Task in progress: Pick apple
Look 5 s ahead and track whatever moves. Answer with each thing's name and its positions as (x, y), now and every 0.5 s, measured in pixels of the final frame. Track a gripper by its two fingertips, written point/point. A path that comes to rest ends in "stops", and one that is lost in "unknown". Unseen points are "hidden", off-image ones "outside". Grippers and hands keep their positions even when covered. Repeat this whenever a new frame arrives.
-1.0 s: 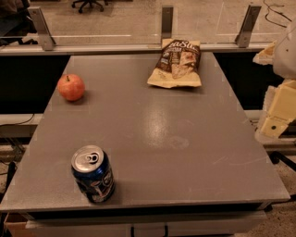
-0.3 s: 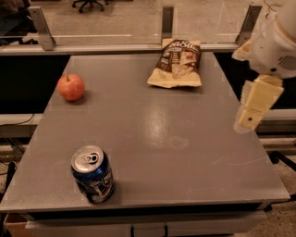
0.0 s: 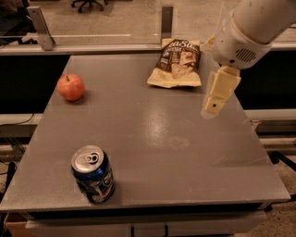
red apple: (71, 87) (71, 87) (71, 87) (71, 87) (71, 87) (71, 87) (71, 87) (70, 87) (67, 89) (72, 82) (83, 71)
robot gripper: (207, 115)/(202, 48) (170, 104)/(166, 45) (153, 100)/(150, 46) (128, 101)/(130, 49) (104, 101)/(110, 52) (85, 101)/(94, 56) (70, 104)/(81, 62) (64, 106)/(74, 70) (60, 102)/(66, 79) (65, 94)/(72, 73) (76, 85)/(83, 61)

